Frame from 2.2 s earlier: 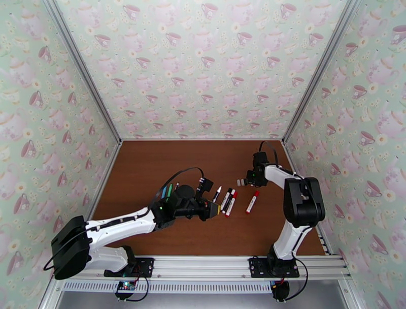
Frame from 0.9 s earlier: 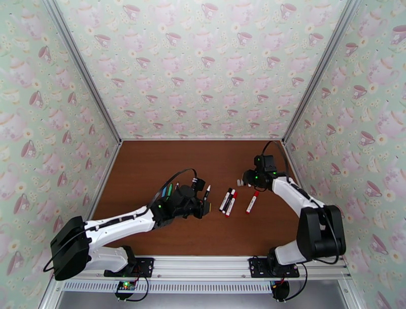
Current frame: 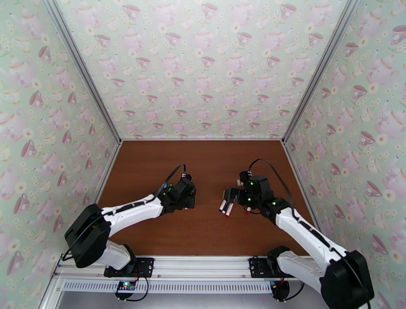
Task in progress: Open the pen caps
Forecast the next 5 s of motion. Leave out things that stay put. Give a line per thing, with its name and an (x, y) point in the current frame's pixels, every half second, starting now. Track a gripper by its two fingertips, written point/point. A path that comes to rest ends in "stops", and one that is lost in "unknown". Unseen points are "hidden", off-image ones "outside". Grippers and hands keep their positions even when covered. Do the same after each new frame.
white marker with black tip: (188, 195) (187, 194) (184, 194) (183, 194) (181, 194) (180, 192) (178, 192) (178, 192) hidden hidden hidden
left gripper: (193, 200)/(191, 199) (193, 200)/(189, 199) (189, 201)/(184, 200) (187, 200)/(182, 200) (186, 199)/(180, 199) (184, 197)/(179, 196) (184, 196)/(175, 195) (190, 191)/(183, 189) (210, 199)/(200, 196) (211, 199)/(199, 194) (212, 198)/(198, 192)
right gripper: (224, 195)/(230, 195) (216, 196)/(223, 197) (208, 203)/(216, 203) (206, 203)/(214, 203) (206, 203)/(215, 203) (207, 203)/(215, 203) (207, 203)/(216, 203) (221, 201)/(228, 201) (249, 195)/(256, 195) (250, 191)/(258, 193) (251, 190)/(259, 192)

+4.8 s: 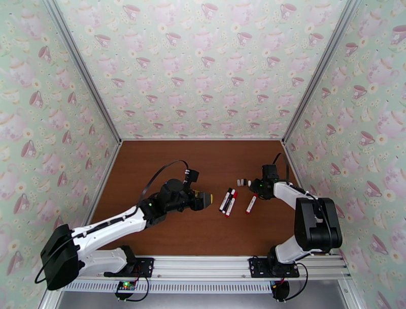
white marker with red ends: (252, 203) (252, 203) (252, 203) (251, 201) (244, 198) (229, 197) (217, 196) (213, 195) stops
left gripper: (212, 199)/(199, 193) (211, 198)/(196, 191) (209, 197)/(193, 190) (211, 199)/(195, 193) (216, 202)/(200, 197) (218, 201)/(207, 199) (219, 199)/(210, 198) (220, 198)/(213, 197) (219, 199)/(215, 198) (219, 201)/(216, 200) (220, 201)/(218, 201)
right gripper: (251, 189)/(259, 191) (251, 191)/(259, 193) (253, 192)/(258, 193) (251, 190)/(255, 191) (243, 185)/(247, 187) (229, 182)/(232, 183) (219, 181)/(221, 182) (215, 180)/(217, 181) stops

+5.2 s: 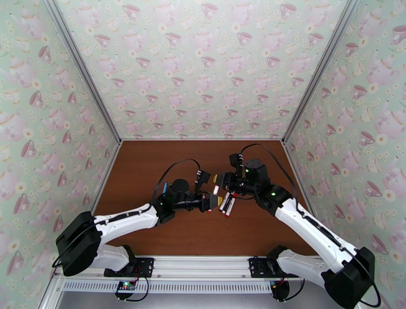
white marker with red ends: (214, 195) (219, 198) (213, 203) (201, 197) (200, 198) (201, 199) (200, 200) (199, 200) (196, 199) (193, 195) (190, 193)
left gripper: (221, 201)/(219, 201) (225, 207)/(223, 206) (218, 212)/(215, 210) (207, 205)/(206, 204) (207, 206)/(205, 205) (207, 207)/(205, 206) (206, 207)/(204, 207) (205, 207)/(203, 206) (202, 204)/(200, 203) (199, 200)/(194, 199) (195, 200)/(190, 199)
right gripper: (214, 179)/(217, 180) (224, 168)/(226, 169) (231, 167)/(233, 168) (237, 190)/(241, 191) (239, 194)/(244, 195) (237, 192)/(242, 193) (237, 193)/(242, 194) (233, 192)/(241, 193) (227, 193)/(235, 194) (222, 195)/(230, 197) (221, 197)/(229, 198)

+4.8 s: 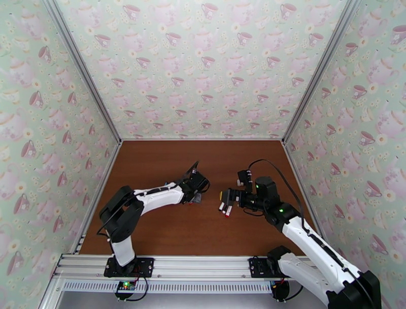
white marker with red ends: (191, 193) (188, 193) (184, 194) (182, 194) hidden hidden hidden hidden hidden hidden (182, 194)
white marker with red ends: (231, 205) (231, 205) (231, 205) (231, 205) (231, 205) (231, 205) (231, 205) (230, 205) (230, 204) (229, 202) (223, 193)
left gripper: (197, 200)/(191, 199) (193, 200)/(188, 198) (190, 200)/(184, 198) (191, 197)/(181, 195) (207, 199)/(198, 196) (211, 202)/(195, 197) (208, 199)/(192, 194) (208, 199)/(191, 194) (208, 200)/(192, 195) (210, 201)/(194, 196) (216, 201)/(202, 198)
right gripper: (221, 196)/(229, 198) (220, 197)/(229, 198) (220, 197)/(228, 198) (219, 198)/(228, 199) (228, 195)/(237, 196) (232, 196)/(240, 198) (231, 196)/(239, 198) (229, 195)/(237, 197) (227, 195)/(233, 196) (226, 193)/(231, 194) (222, 184)/(225, 185)

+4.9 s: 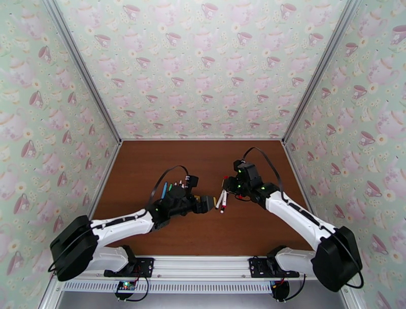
white marker with red ends: (225, 194) (215, 191) (211, 194) (209, 195) (210, 197) (211, 200) (212, 201) (212, 200) (214, 199) (215, 197) (212, 198)
red cap: (226, 179) (217, 175) (212, 178) (210, 180) (212, 183) (215, 187) (216, 188) (216, 187) (216, 187) hidden hidden
left gripper: (215, 202)/(200, 198) (218, 198)/(207, 197) (217, 198)/(207, 198) (215, 199)/(212, 199) (216, 203)/(214, 202) (218, 206)/(215, 204) (218, 207)/(216, 206) (219, 206)/(216, 205) (220, 205)/(218, 204) (221, 204)/(219, 203) (218, 205)/(216, 204)
right gripper: (223, 184)/(227, 185) (214, 182)/(218, 184) (210, 186)/(213, 187) (208, 187)/(211, 188) (211, 183)/(216, 186) (213, 181)/(219, 184) (212, 183)/(215, 184) (212, 183)/(215, 184) (214, 182)/(216, 183) (219, 180)/(222, 181) (229, 185)/(232, 186)

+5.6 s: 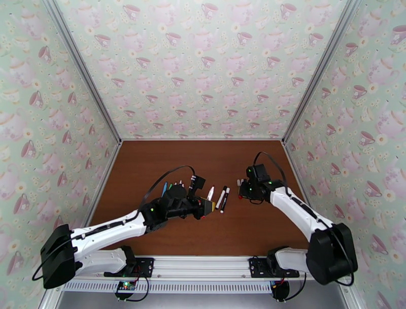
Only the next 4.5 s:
white marker with red ends: (208, 200) (208, 201) (209, 201) (209, 201) (208, 201) (204, 202) (198, 198) (193, 194) (190, 192) (188, 193)
left gripper: (214, 207)/(212, 205) (214, 207)/(212, 206) (214, 207)/(212, 206) (214, 207)/(212, 206) (214, 207)/(211, 206) (209, 207)/(207, 206) (204, 203)/(201, 202) (198, 199)/(194, 198) (195, 199)/(190, 198) (193, 200)/(187, 199)
right gripper: (240, 190)/(244, 191) (241, 191)/(245, 192) (241, 192)/(246, 193) (241, 192)/(247, 193) (240, 191)/(247, 193) (234, 188)/(242, 190) (222, 192)/(230, 194) (210, 197)/(219, 198) (205, 199)/(214, 200) (204, 199)/(213, 200)

